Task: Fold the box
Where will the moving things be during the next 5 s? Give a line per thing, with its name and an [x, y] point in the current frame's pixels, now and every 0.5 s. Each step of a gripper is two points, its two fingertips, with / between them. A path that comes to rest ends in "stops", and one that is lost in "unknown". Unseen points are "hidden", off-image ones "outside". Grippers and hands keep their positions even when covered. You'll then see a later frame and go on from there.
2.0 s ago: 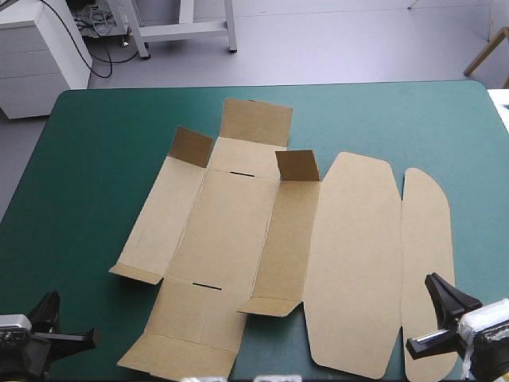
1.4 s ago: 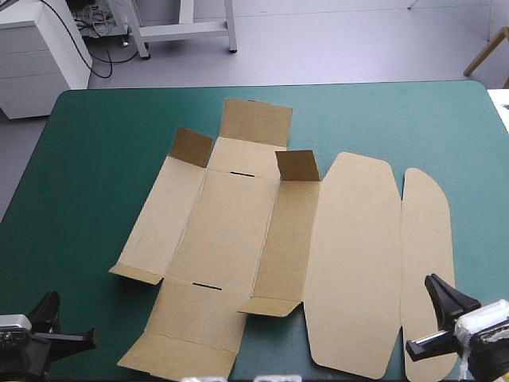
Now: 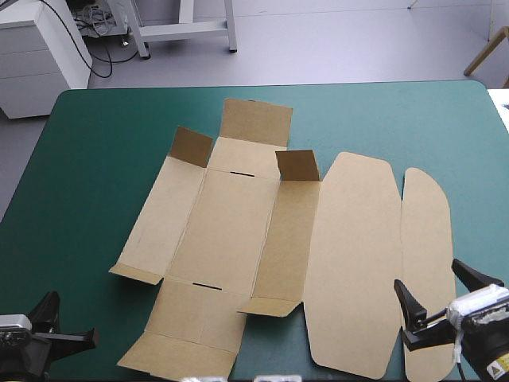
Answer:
brown cardboard box: [289, 247] [289, 247] [289, 247] [289, 247] [289, 247] [286, 247] [279, 246] [272, 246] stops
right gripper: [396, 280]/[454, 260] [372, 216]/[426, 192] [324, 168]/[361, 147] [294, 165]/[318, 146] [290, 173]/[305, 159] [290, 172]/[293, 168] [279, 173]/[281, 169] [268, 174]/[270, 169] [265, 179]/[262, 162] [267, 178]/[269, 139] [276, 174]/[293, 132]

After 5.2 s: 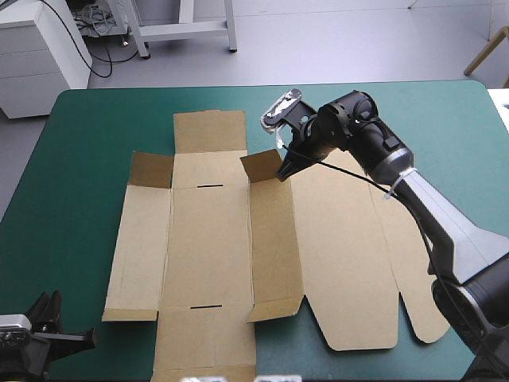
brown cardboard box: [270, 246] [270, 246] [270, 246] [270, 246] [271, 246] [271, 246] [272, 245] [273, 245] [269, 241] [243, 233] [265, 246]
left gripper: [45, 293]/[57, 291] [18, 295]/[80, 287] [18, 266]/[79, 259] [42, 232]/[92, 231] [61, 234]/[104, 230] [91, 244]/[126, 238] [121, 253]/[149, 247] [146, 260]/[165, 253] [148, 239]/[152, 236] [150, 157]/[154, 159] [213, 154]/[216, 157]
right gripper: [281, 174]/[305, 136] [323, 194]/[369, 168] [369, 247]/[391, 224] [401, 260]/[406, 257] [413, 268]/[419, 264] [414, 269]/[420, 266] [415, 270]/[421, 267] [416, 272]/[421, 269] [414, 275]/[419, 271] [410, 279]/[416, 275] [410, 279]/[416, 275]

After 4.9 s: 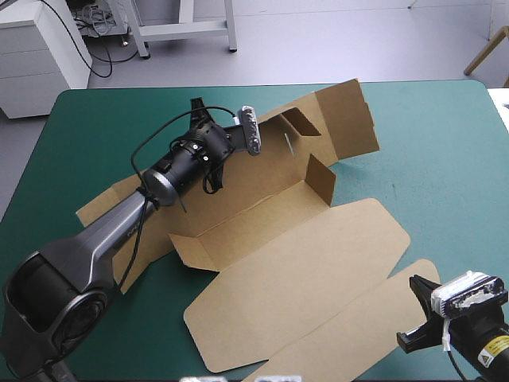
brown cardboard box: [263, 245] [274, 252] [274, 257] [272, 263] [280, 264] [290, 266] stops
left gripper: [209, 153]/[212, 156] [236, 158]/[237, 162] [239, 165]/[240, 169] [238, 171]/[238, 175] [247, 172]/[247, 176] [254, 166]/[254, 171] [252, 164]/[252, 169] [254, 167]/[254, 172] stops
right gripper: [410, 279]/[416, 275] [410, 279]/[415, 275] [409, 278]/[415, 275] [409, 278]/[414, 275] [409, 278]/[414, 275] [408, 278]/[414, 275] [408, 278]/[414, 275] [403, 272]/[428, 264] [393, 240]/[439, 225] [384, 177]/[407, 167] [378, 128]/[381, 122]

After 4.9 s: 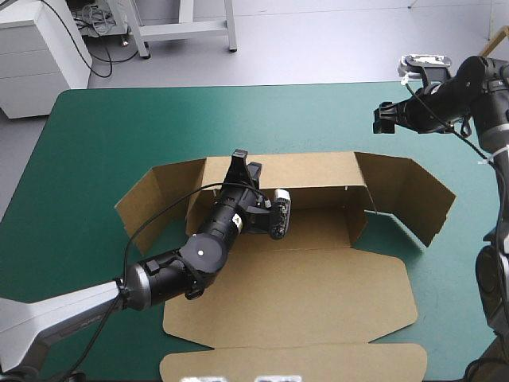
brown cardboard box: [289, 268] [288, 268] [285, 268] [281, 266] [276, 264] [273, 263] [271, 262] [270, 261] [268, 262] [257, 262] [266, 263]
left gripper: [254, 170]/[254, 175] [253, 170]/[253, 175] [253, 169]/[253, 174] [252, 165]/[252, 170] [251, 161]/[251, 166] [250, 159]/[250, 164] [249, 158]/[249, 163] [248, 158]/[248, 163] [249, 159]/[249, 163] [246, 154]/[245, 163] [256, 146]/[252, 182]
right gripper: [377, 125]/[381, 119] [380, 145]/[383, 140] [383, 159]/[385, 155] [383, 163]/[385, 159] [383, 166]/[386, 162] [379, 185]/[381, 181] [371, 207]/[372, 202] [348, 214]/[349, 208] [320, 211]/[325, 204] [324, 214]/[344, 196] [326, 210]/[340, 195]

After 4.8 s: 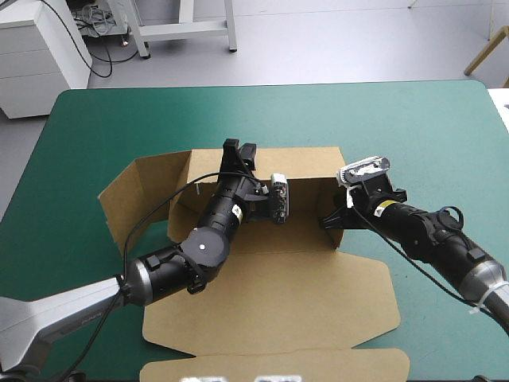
brown cardboard box: [259, 265] [280, 259] [287, 244] [287, 245] [286, 247] [285, 249] [282, 249] [278, 257] [277, 263] stops
left gripper: [250, 145]/[247, 177] [268, 150]/[263, 194] [269, 155]/[264, 196] [211, 149]/[208, 177] [153, 144]/[152, 158] [92, 149]/[93, 153] [63, 171]/[63, 175] stops
right gripper: [324, 216]/[343, 197] [328, 196]/[335, 190] [336, 174]/[344, 169] [337, 174]/[344, 170] [338, 175]/[345, 171] [338, 176]/[345, 172] [340, 168]/[348, 164] [345, 166]/[352, 163] [343, 173]/[352, 170] [337, 179]/[349, 176] [331, 186]/[346, 182]

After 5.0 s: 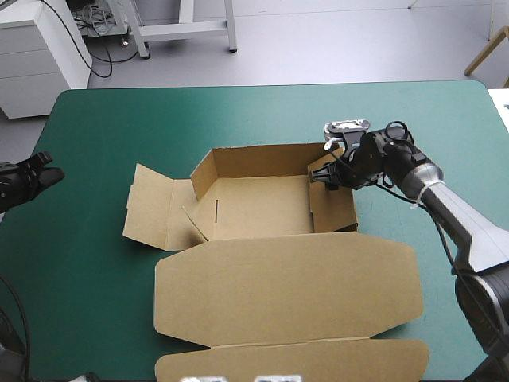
brown cardboard box: [281, 264] [281, 265] [281, 265] [281, 265] [281, 265] [280, 248] [280, 231] [276, 216] [255, 210] [234, 204] [261, 204]
left gripper: [63, 172]/[64, 176] [63, 171]/[64, 175] [63, 171]/[64, 175] [63, 170]/[64, 174] [63, 170]/[64, 174] [64, 169]/[66, 173] [65, 169]/[67, 173] [65, 169]/[67, 173] [61, 168]/[62, 172] [57, 167]/[58, 171] [141, 159]/[141, 164]
right gripper: [331, 186]/[346, 182] [334, 164]/[345, 161] [332, 165]/[347, 161] [327, 181]/[350, 174] [321, 198]/[354, 187] [339, 178]/[363, 169] [357, 156]/[372, 151] [369, 137]/[376, 134] [353, 131]/[360, 128] [336, 124]/[343, 121] [331, 116]/[338, 113]

